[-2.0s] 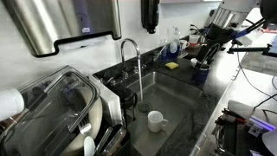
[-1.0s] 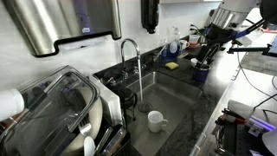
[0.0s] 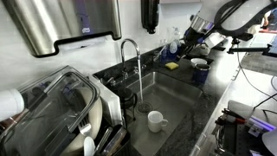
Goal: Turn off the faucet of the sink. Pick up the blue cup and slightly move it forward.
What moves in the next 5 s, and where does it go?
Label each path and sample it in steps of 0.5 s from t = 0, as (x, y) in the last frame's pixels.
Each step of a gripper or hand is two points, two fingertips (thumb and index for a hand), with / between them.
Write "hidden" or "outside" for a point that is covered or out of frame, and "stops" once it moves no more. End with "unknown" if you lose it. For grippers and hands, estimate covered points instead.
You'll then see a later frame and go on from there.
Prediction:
gripper: (186, 55)/(178, 60) (174, 55)/(167, 60) (172, 56)/(164, 61) (169, 56)/(161, 60) (170, 55)/(162, 59) (166, 60)/(159, 65) (164, 60)/(157, 65) (162, 61)/(155, 65) (161, 60)/(155, 64) (161, 60)/(155, 64) (153, 58)/(145, 61)

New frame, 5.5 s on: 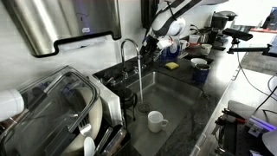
gripper: (149, 57)/(141, 60) (149, 59)/(142, 61) (150, 62)/(142, 65) (151, 61)/(144, 66) (154, 59)/(148, 64) (159, 55)/(153, 60) (160, 59)/(155, 64) (158, 61)/(153, 64) (156, 61)/(150, 64) (150, 57)/(144, 61) (148, 58)/(142, 62)

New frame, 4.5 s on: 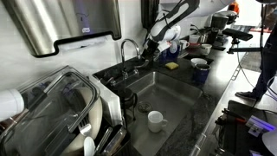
human hand: outside (265, 34)/(267, 37) outside outside (261, 47)/(262, 51) (261, 46)/(260, 51) (261, 48)/(259, 53) (261, 49)/(258, 54) stops
gripper: (149, 57)/(143, 60) (148, 58)/(142, 61) (146, 54)/(140, 58) (152, 58)/(145, 61) (158, 52)/(150, 55) (161, 51)/(154, 54) (172, 51)/(163, 54) (174, 52)/(165, 55) (175, 52)/(166, 55) (188, 52)/(174, 53) (191, 54)/(178, 53)

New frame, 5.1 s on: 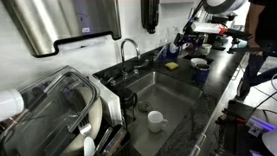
blue cup: (201, 73) (201, 73) (201, 73) (201, 73) (201, 73) (201, 73) (201, 73) (201, 73) (201, 73) (199, 72) (195, 69)
gripper: (191, 53)/(177, 53) (197, 59)/(181, 57) (205, 66)/(187, 62) (210, 67)/(193, 64) (204, 65)/(189, 62) (205, 69)/(190, 67) (208, 74)/(193, 72) (208, 78)/(196, 77) (204, 79)/(201, 78) (203, 78)/(201, 78) (197, 72)/(194, 72)

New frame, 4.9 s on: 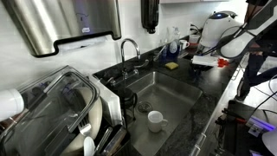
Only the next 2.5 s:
blue cup: (196, 69) (191, 67) (185, 63) (182, 62) stops
gripper: (199, 74)/(196, 73) (193, 71)/(191, 71) (186, 67)/(184, 66) (182, 66)/(179, 65) (183, 68)/(174, 65) (185, 68)/(172, 65)

